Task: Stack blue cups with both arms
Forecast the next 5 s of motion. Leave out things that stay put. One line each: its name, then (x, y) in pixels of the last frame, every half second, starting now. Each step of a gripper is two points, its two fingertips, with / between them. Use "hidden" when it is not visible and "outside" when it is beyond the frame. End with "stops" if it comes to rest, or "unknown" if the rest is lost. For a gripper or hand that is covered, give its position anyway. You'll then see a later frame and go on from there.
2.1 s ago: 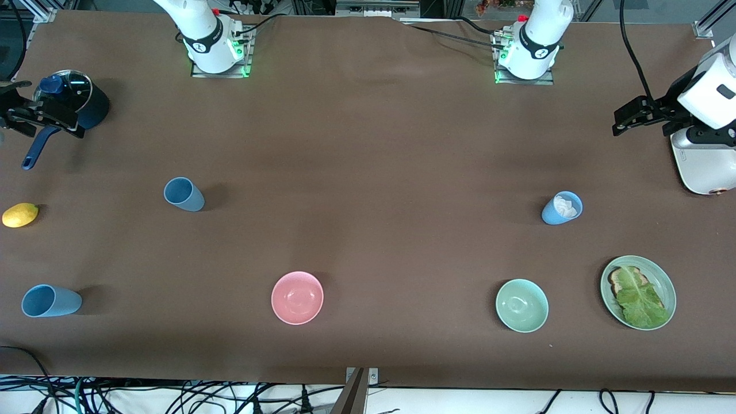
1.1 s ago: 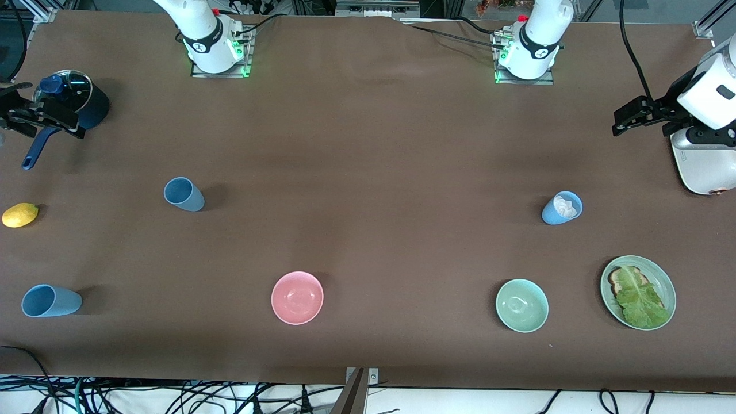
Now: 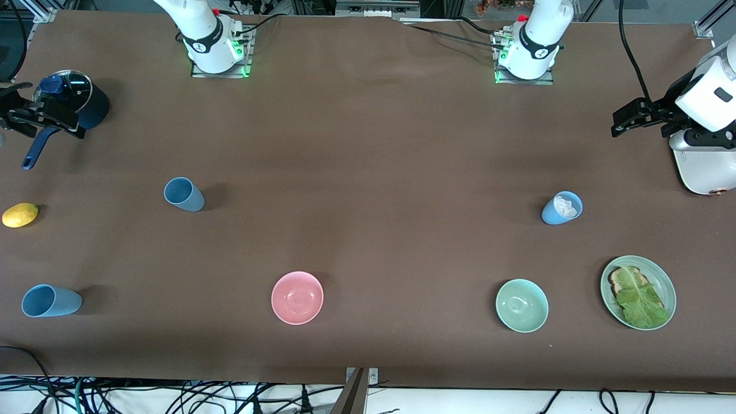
robot's left gripper: (615, 132)/(661, 132) (613, 133)/(659, 133) (609, 148)/(653, 147) (638, 161)/(678, 161) (607, 191)/(643, 191) (585, 203)/(618, 204) (575, 206)/(607, 206) (571, 206)/(603, 206) (569, 207)/(601, 207) (567, 211)/(598, 210) (569, 214)/(588, 214)

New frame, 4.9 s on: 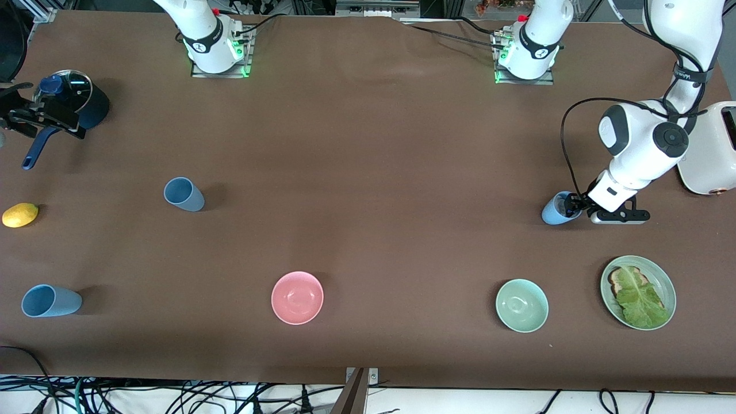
blue cup with crumpled paper: (562, 208) (566, 212) (573, 204) (580, 188) (586, 172) (556, 159) (477, 148) (399, 138) (377, 165) (356, 192) (354, 202)
robot's left gripper: (568, 214)/(589, 214) (577, 215)/(579, 215) (586, 207)/(589, 207) (619, 187)/(622, 187) (633, 168)/(635, 169) (575, 164)/(578, 164) (491, 140)/(494, 140) (415, 133)/(418, 132) (373, 164)/(375, 163) (366, 187)/(368, 185) (364, 193)/(366, 192)

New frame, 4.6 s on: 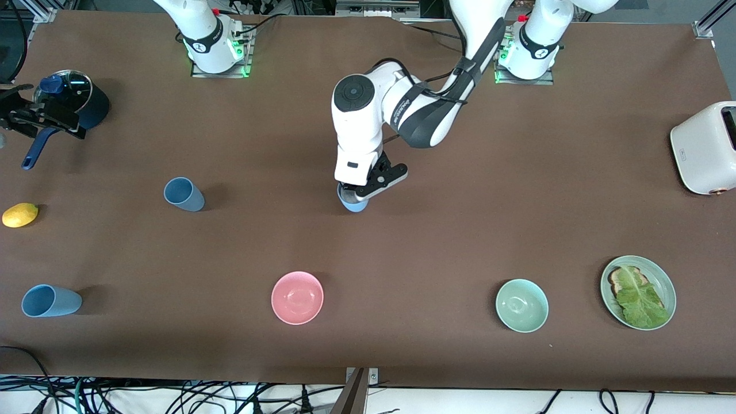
blue cup with crumpled paper: (353, 195) (354, 203) (355, 209) stops
robot's left gripper: (365, 188)/(367, 187) (365, 194)/(367, 193) (365, 206)/(367, 205) (363, 211)/(373, 206) (348, 214)/(376, 201) (347, 211)/(378, 200) (393, 208)/(429, 199) (462, 200)/(505, 191) (544, 206)/(589, 193) (612, 212)/(664, 211) (644, 198)/(696, 202)
robot's right gripper: (37, 134)/(82, 135) (37, 133)/(82, 135) (35, 133)/(79, 135) (36, 131)/(80, 133) (36, 131)/(80, 133) (49, 129)/(92, 130) (89, 160)/(125, 162) (126, 181)/(158, 183) (145, 191)/(175, 192) (165, 194)/(172, 194) (161, 199)/(163, 199)

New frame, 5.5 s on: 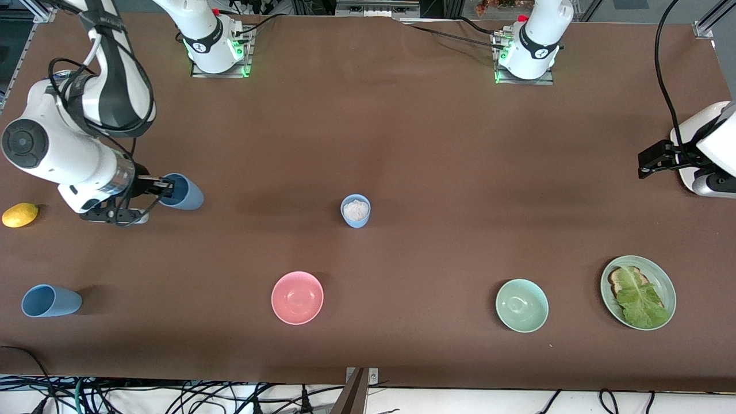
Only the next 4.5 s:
empty blue cup: (181, 192) (244, 183) (309, 186) (348, 196) (353, 201) stops
robot's left gripper: (642, 173)/(694, 177) (644, 164)/(696, 169) (653, 148)/(705, 148) (656, 145)/(708, 144) (655, 137)/(707, 135) (652, 134)/(703, 134) (647, 133)/(698, 133) (646, 133)/(697, 134) (642, 132)/(692, 132) (639, 130)/(688, 131)
robot's right gripper: (167, 193)/(169, 193) (230, 182)/(231, 182) (297, 183)/(298, 183) (336, 194)/(337, 194) (338, 197)/(340, 197) (331, 196)/(346, 201) (308, 191)/(340, 202) (214, 159)/(255, 170) (111, 150)/(154, 156) (59, 144)/(102, 150)

